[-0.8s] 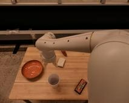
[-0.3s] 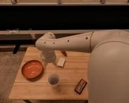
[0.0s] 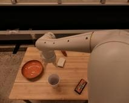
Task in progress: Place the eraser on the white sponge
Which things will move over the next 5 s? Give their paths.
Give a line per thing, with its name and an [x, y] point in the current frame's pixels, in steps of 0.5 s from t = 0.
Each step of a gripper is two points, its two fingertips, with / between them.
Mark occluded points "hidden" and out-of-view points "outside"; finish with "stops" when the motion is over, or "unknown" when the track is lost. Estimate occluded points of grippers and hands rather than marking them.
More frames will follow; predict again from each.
robot's right gripper: [45, 68]/[57, 67] [45, 68]/[57, 67] [45, 68]/[57, 67] [45, 68]/[57, 67] [51, 65]/[63, 65] [65, 65]/[76, 67] [71, 72]/[82, 76] [74, 79]/[85, 86] [74, 81]/[85, 88] [75, 82]/[86, 89] [75, 83]/[86, 89]

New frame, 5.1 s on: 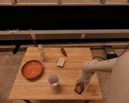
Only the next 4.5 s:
black and orange eraser: [81, 86] [81, 86] [81, 84] [77, 78] [71, 70] [66, 64] [63, 61] [62, 61] [61, 61] [61, 62]
robot's right gripper: [75, 83]/[86, 89] [77, 84]/[84, 89] [80, 84]/[81, 85] [77, 77]/[78, 78] [70, 69]/[71, 69] [65, 64]/[65, 64] [62, 61]/[63, 61] [58, 60]/[66, 61] [55, 60]/[67, 61] [55, 60]/[66, 60]

